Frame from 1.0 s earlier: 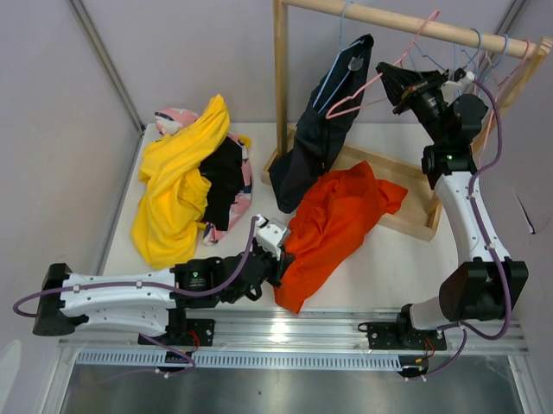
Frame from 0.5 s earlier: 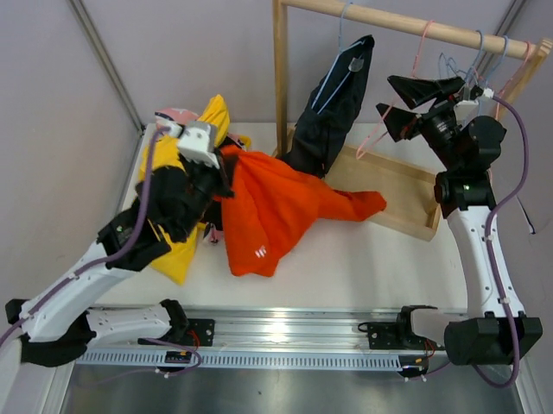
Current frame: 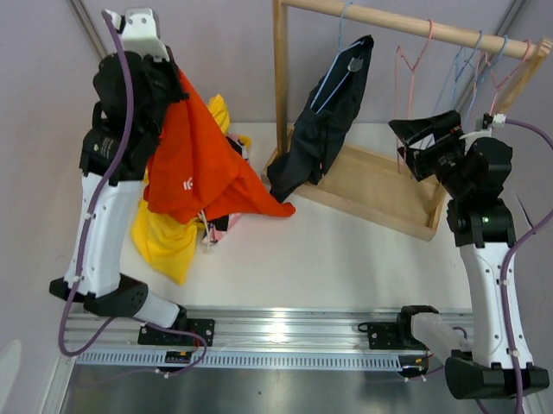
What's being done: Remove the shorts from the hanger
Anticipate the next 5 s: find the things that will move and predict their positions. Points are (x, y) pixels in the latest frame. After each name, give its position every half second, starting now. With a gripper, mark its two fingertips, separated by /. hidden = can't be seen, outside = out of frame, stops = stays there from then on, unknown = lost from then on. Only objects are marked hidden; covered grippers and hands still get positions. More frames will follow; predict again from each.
orange shorts: (205, 166) (192, 153) (206, 170) (209, 174) stops
dark grey shorts: (321, 128) (321, 128) (321, 128) (321, 128) (321, 128) (321, 128) (319, 128) (314, 124) (315, 126) (323, 149) (327, 169)
blue wire hanger: (337, 69) (337, 69) (337, 69) (337, 69) (337, 69) (336, 69) (333, 68) (326, 64) (325, 64) (343, 73) (352, 87)
robot's left gripper: (174, 66)/(174, 66) (127, 47)/(127, 47) (167, 118)/(183, 114) (162, 106)/(194, 98) (169, 164)/(204, 161) (179, 202)/(211, 203) (184, 202)/(215, 204) (205, 191)/(235, 199) (291, 173)/(314, 197) (314, 177)/(314, 177) (311, 241)/(311, 241)
robot's right gripper: (393, 122)/(401, 147) (403, 153)/(422, 175) (410, 141)/(430, 154) (407, 92)/(426, 101) (337, 55)/(363, 66) (314, 73)/(338, 82) (311, 79)/(316, 80) (312, 79)/(312, 79) (297, 80)/(297, 80) (324, 94)/(325, 95) (334, 94)/(334, 94)

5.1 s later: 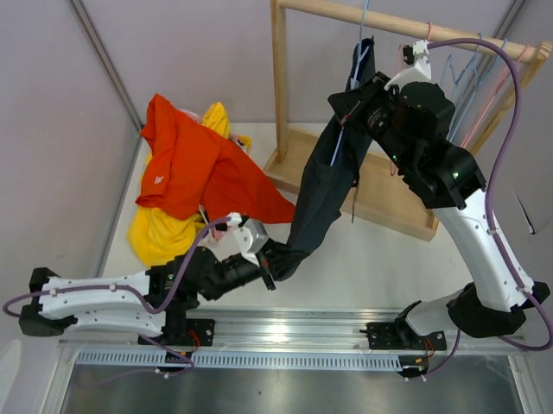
dark grey shorts: (327, 171) (313, 186) (305, 207) (276, 182) (199, 141) (198, 150) (199, 158) stops
blue wire hanger: (353, 88) (344, 105) (354, 171) (367, 132) (381, 96) (368, 84) (359, 82) (355, 81) (358, 85) stops
robot's left gripper: (309, 252)/(309, 252) (314, 274)/(314, 274) (296, 164)/(296, 164) (242, 121)/(242, 121) (170, 45)/(171, 45) (184, 157)/(214, 152) (164, 168)/(197, 161) (163, 181)/(196, 176) (164, 212)/(196, 211) (143, 221)/(176, 214) (140, 222)/(173, 213)
robot's right gripper: (334, 95)/(334, 95) (335, 102)/(335, 102) (340, 171)/(340, 171) (355, 118)/(355, 118) (367, 92)/(368, 92) (357, 64)/(357, 64) (344, 87)/(345, 88) (351, 89)/(372, 110) (391, 189)/(417, 193) (397, 226)/(423, 230) (402, 225)/(431, 230)

